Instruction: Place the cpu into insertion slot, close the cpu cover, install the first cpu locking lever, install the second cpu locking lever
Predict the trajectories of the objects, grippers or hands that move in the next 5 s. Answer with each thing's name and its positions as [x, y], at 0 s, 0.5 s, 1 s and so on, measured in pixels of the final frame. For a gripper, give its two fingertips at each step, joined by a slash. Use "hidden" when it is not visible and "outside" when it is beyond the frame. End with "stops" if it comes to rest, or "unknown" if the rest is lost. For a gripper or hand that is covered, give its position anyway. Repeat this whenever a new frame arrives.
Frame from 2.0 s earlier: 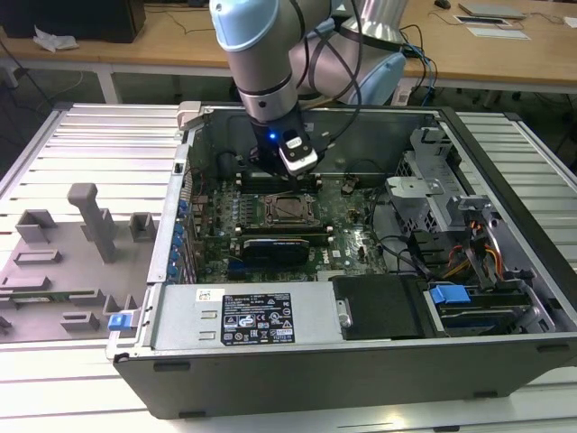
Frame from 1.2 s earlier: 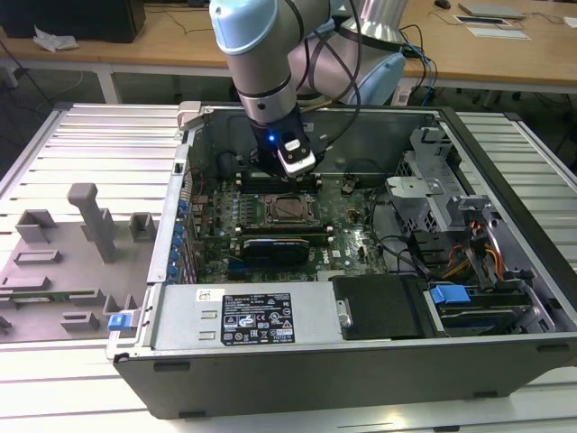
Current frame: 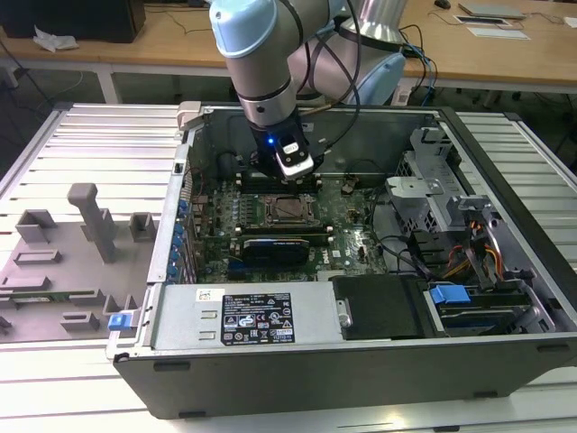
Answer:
gripper: [296, 192]/[296, 192] [297, 192]/[296, 192] [297, 194]/[297, 194] [297, 191]/[297, 191] [299, 184]/[298, 184] [299, 184]/[299, 184] [289, 186]/[289, 186] [284, 187]/[284, 187] [284, 193]/[284, 193] [293, 194]/[293, 194] [293, 197]/[293, 197]

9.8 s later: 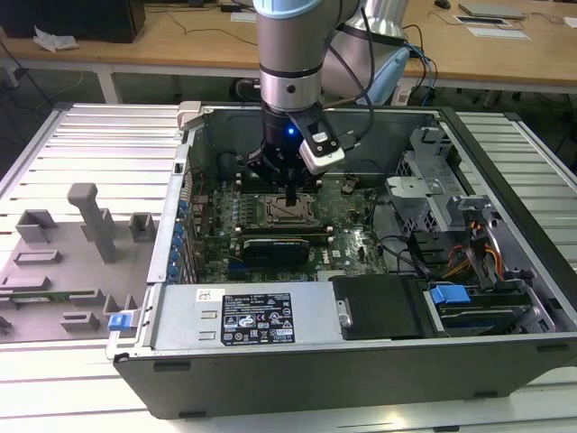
second metal CPU locking lever: [305, 208] [304, 209] [303, 211] [302, 214] [300, 217] [297, 219] [294, 221] stops
gripper: [291, 202]/[291, 202] [292, 205]/[291, 205] [292, 204]/[292, 204] [293, 208]/[292, 208] [293, 214]/[293, 214] [290, 217]/[290, 217] [285, 220]/[285, 220] [284, 222]/[283, 222] [283, 222]/[283, 222] [282, 223]/[281, 223] [279, 220]/[278, 220]

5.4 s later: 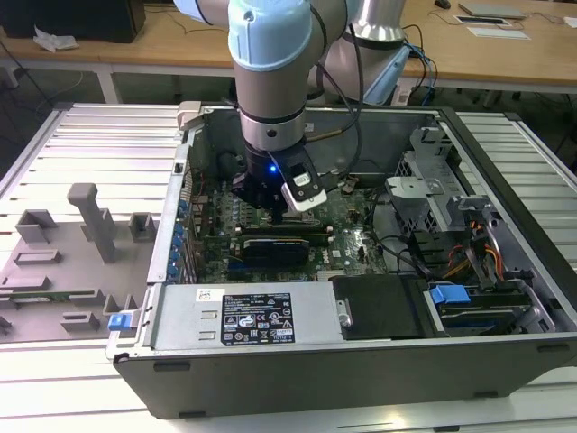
gripper: [278, 220]/[277, 220] [274, 220]/[274, 220] [272, 222]/[271, 222] [268, 223]/[267, 223] [267, 223]/[266, 223] [266, 223]/[266, 223] [265, 222]/[264, 222] [264, 221]/[264, 221] [265, 220]/[264, 220] [265, 209]/[265, 209] [272, 210]/[271, 210]

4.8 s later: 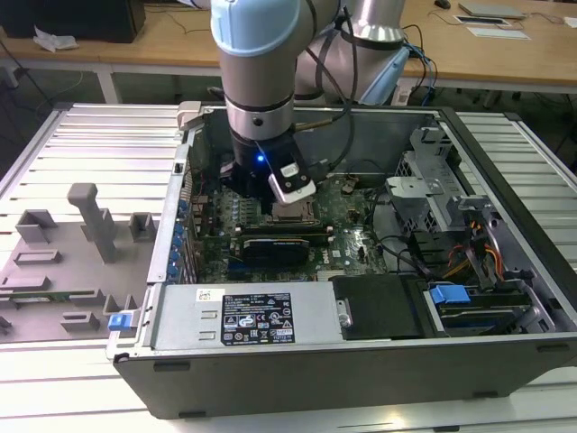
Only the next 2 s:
gripper: [268, 210]/[268, 210] [282, 210]/[282, 210] [293, 208]/[293, 208] [293, 201]/[293, 201] [293, 197]/[293, 197]

